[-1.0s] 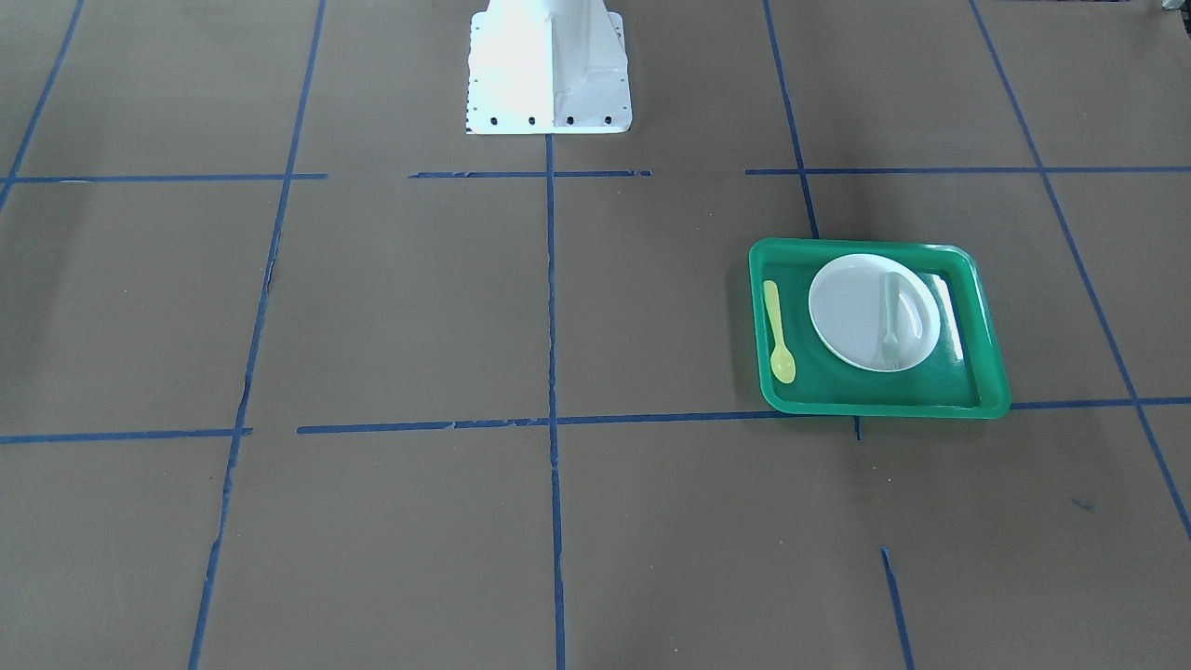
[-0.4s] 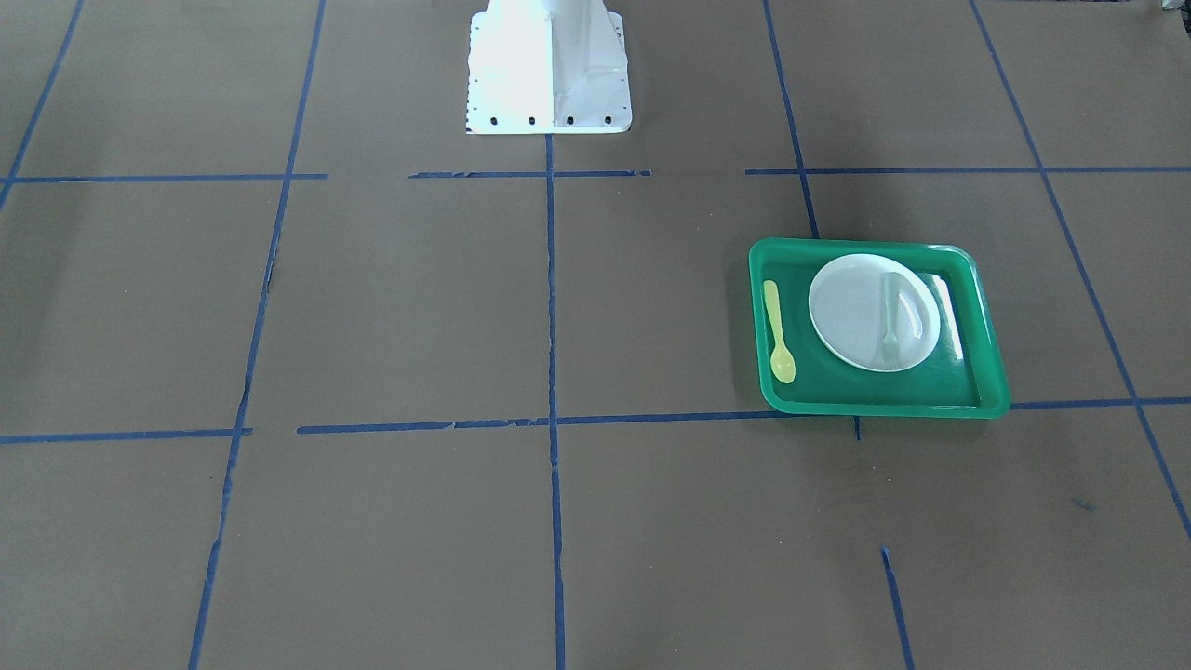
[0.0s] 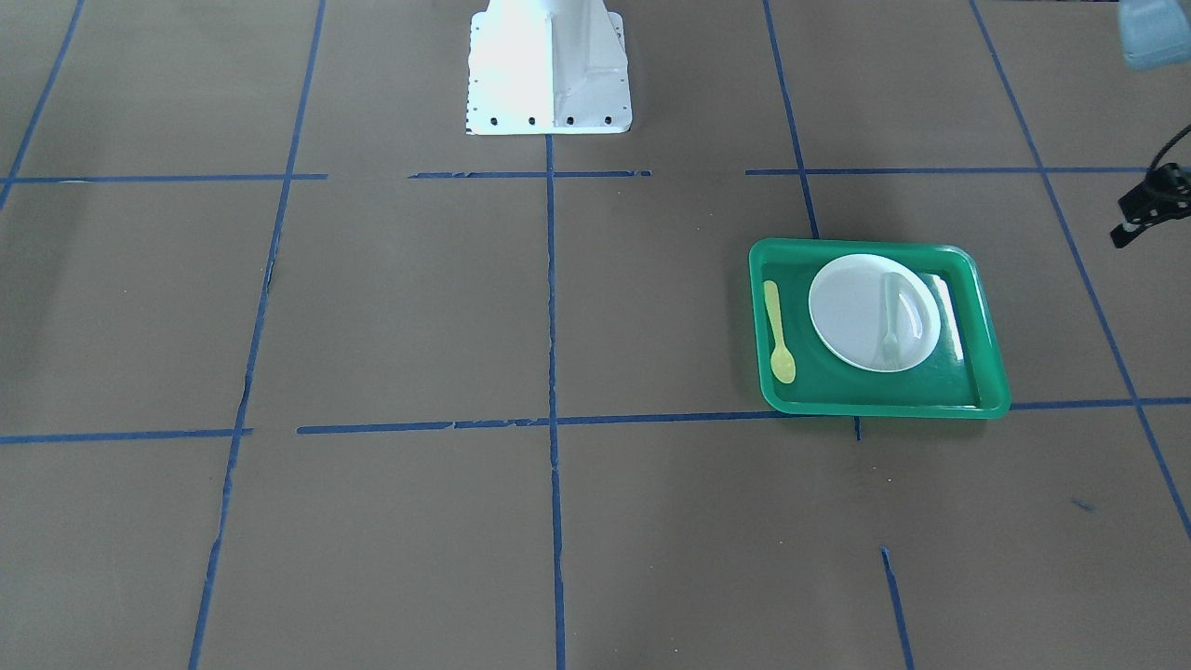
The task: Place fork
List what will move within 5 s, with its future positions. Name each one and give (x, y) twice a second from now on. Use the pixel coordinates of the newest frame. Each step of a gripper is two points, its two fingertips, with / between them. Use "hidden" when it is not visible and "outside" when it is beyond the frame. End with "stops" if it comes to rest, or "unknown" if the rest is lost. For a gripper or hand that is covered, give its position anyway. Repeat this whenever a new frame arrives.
pale green plastic fork: (891, 316) (891, 316) (891, 316) (891, 316) (891, 316) (891, 316) (891, 317) (889, 318) (915, 314) (931, 320) (942, 331)
robot's left gripper: outside/(1116, 243) (1074, 288)/(1000, 278) (974, 318)/(909, 309) (934, 323)/(873, 317) (924, 328)/(864, 321) (917, 328)/(859, 321) (902, 329)/(863, 324) (884, 326)/(874, 324) (898, 311)/(888, 310) (957, 324)/(947, 323) (970, 328)/(959, 328)

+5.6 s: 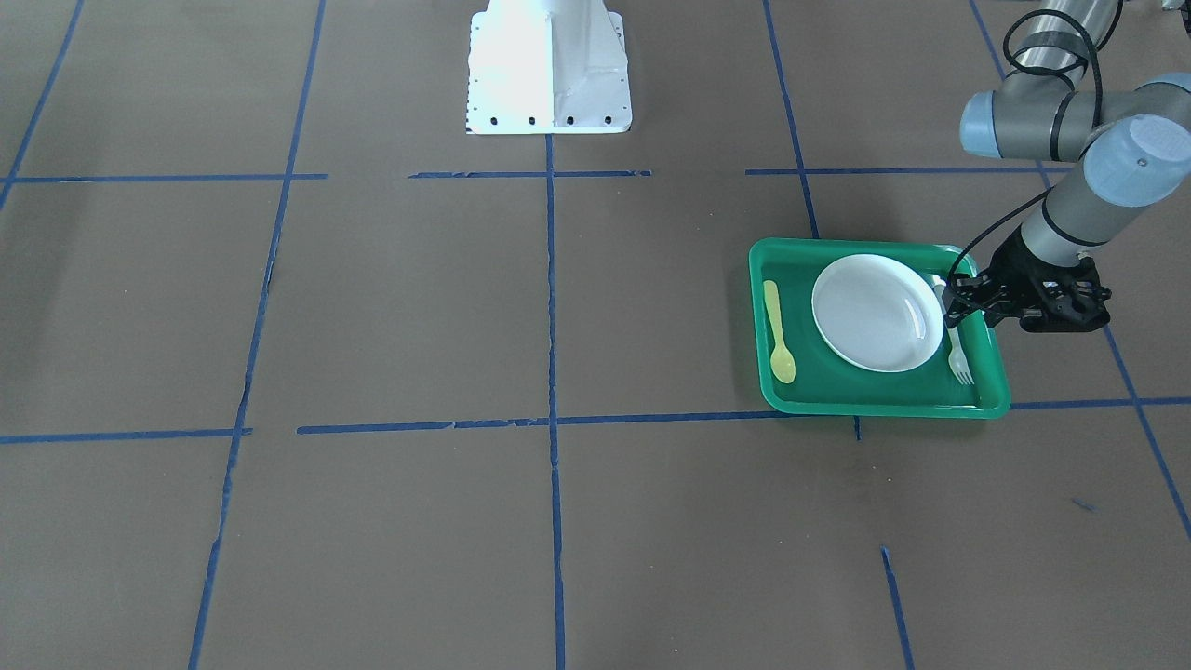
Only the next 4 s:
robot's left gripper: (980, 327)/(949, 327) (1011, 319)/(947, 316) (1166, 309)/(1082, 297) outside outside outside stops

